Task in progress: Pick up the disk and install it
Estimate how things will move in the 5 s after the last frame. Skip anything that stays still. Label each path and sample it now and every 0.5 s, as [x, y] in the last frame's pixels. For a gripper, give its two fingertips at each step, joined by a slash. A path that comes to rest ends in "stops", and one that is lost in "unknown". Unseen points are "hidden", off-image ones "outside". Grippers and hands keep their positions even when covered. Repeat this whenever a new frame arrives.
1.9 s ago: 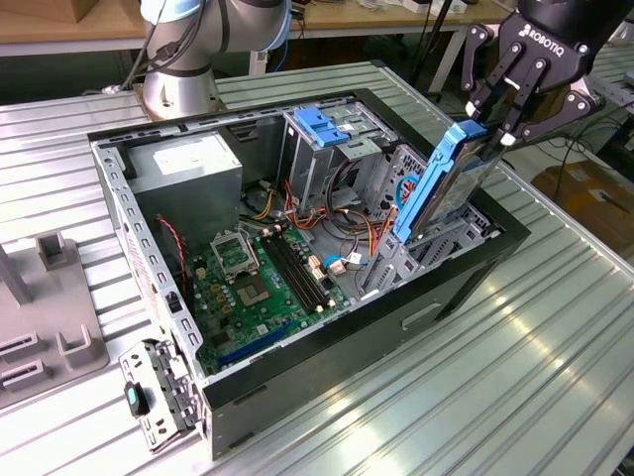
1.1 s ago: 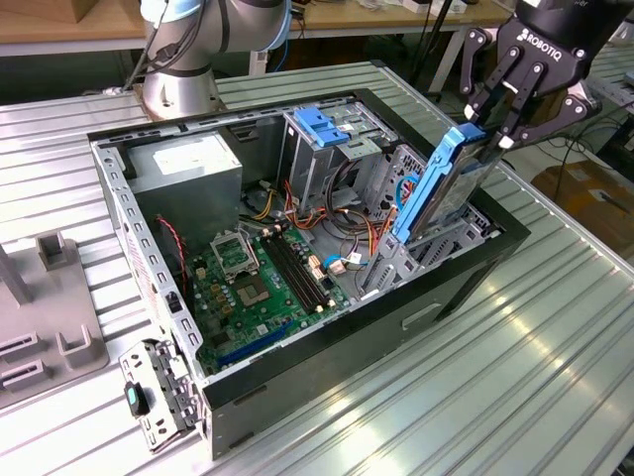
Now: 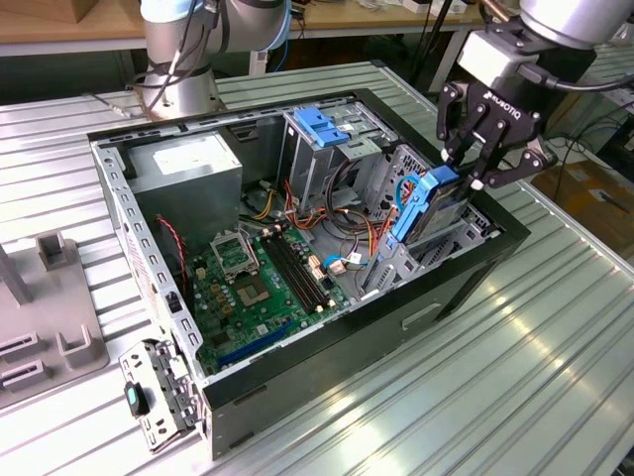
hard disk in blue caddy: [428, 219] [425, 224] [423, 229] [421, 232] [417, 238] [413, 244] [409, 250] [405, 255] stops
gripper: [446, 178]/[461, 193] [442, 185]/[457, 200] [438, 192]/[452, 207] stops

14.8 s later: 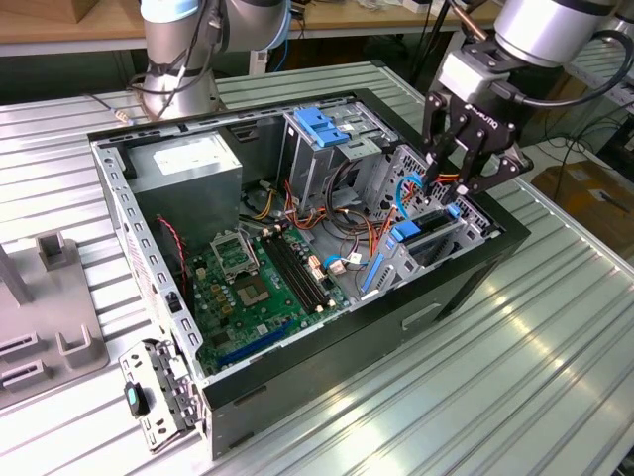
gripper: [431, 181]/[449, 199] [429, 184]/[447, 202] [428, 186]/[446, 204] [428, 186]/[445, 204] [428, 187]/[445, 205] [428, 186]/[446, 204] [429, 189]/[446, 207] [433, 194]/[441, 203] stops

